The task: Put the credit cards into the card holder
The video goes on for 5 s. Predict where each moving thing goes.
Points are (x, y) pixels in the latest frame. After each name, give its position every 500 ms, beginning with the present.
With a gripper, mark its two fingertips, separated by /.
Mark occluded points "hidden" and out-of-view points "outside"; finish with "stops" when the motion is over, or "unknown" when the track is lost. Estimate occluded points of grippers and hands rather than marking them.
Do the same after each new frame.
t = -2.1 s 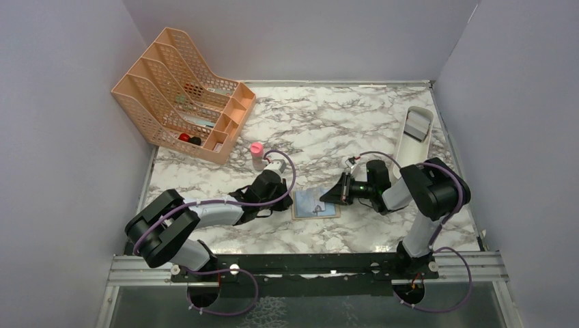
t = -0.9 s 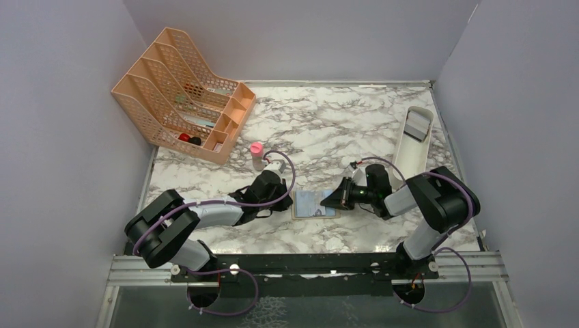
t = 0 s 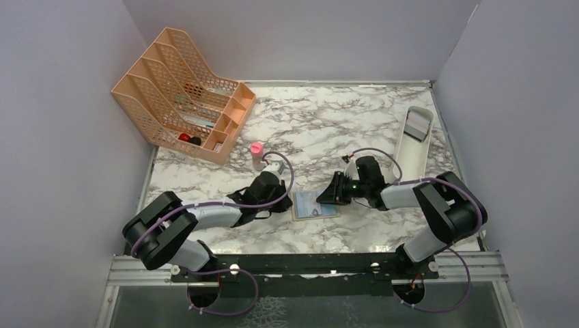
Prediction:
robot's right gripper: (318, 199)/(320, 200) (314, 201)/(317, 202) (307, 202)/(311, 203) (309, 191)/(315, 191) (319, 189)/(328, 189) (320, 192)/(328, 192) (317, 194)/(323, 194) (310, 196)/(315, 196) (301, 197)/(305, 198) (296, 190)/(299, 191) (312, 140)/(321, 137)

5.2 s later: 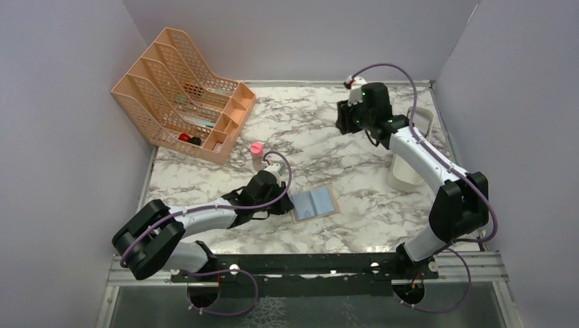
robot's right gripper: (338, 124)/(349, 121) (395, 127)/(405, 122) (413, 133)/(422, 127) (417, 132)/(426, 125) (417, 132)/(424, 126) (419, 129)/(424, 125) (420, 125)/(424, 123) (416, 131)/(422, 127) (417, 133)/(423, 128) (420, 131)/(423, 128) (422, 127)/(424, 125)

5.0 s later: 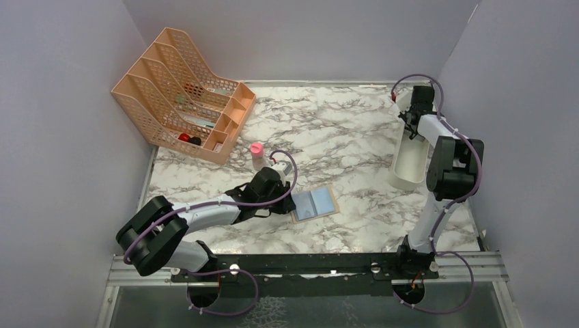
grey card with black stripe: hidden (415, 138) (409, 150) (409, 151) stops
robot's right gripper: (422, 127)/(424, 125) (415, 130)/(415, 130) (414, 131)/(414, 131) (410, 139)/(419, 135) (413, 136)/(424, 132) (411, 139)/(421, 136) (412, 139)/(422, 135) (412, 140)/(417, 138) (414, 134)/(414, 134) (410, 136)/(420, 133) (415, 133)/(425, 128)

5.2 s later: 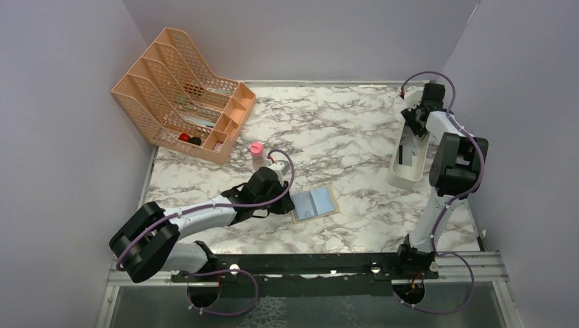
grey card with black stripe: hidden hidden hidden hidden hidden (414, 131) (413, 131) (394, 122) (349, 142) (313, 188) (312, 196)
robot's right gripper: (417, 130)/(427, 124) (418, 130)/(426, 124) (420, 128)/(426, 124) (421, 127)/(426, 124) (421, 125)/(426, 122) (421, 127)/(421, 127) (415, 134)/(415, 134) (406, 118)/(406, 118) (352, 143)/(352, 143) (319, 191)/(319, 191) (319, 200)/(319, 200)

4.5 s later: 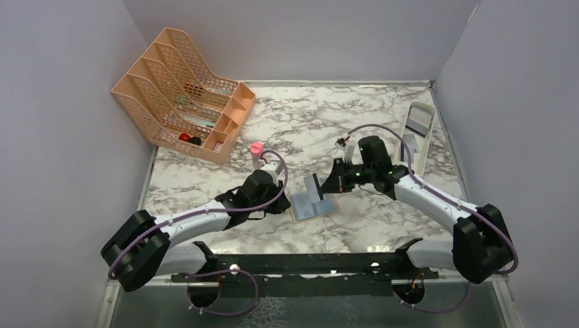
grey card with black stripe: (313, 188) (312, 195) (314, 195) (315, 191) (315, 193) (316, 196) (314, 201) (313, 204) stops
robot's right gripper: (320, 190)/(320, 190) (319, 200)/(319, 200) (321, 193)/(321, 193) (320, 195)/(320, 195) (321, 195)/(321, 195) (322, 200)/(322, 200) (322, 204)/(322, 204) stops

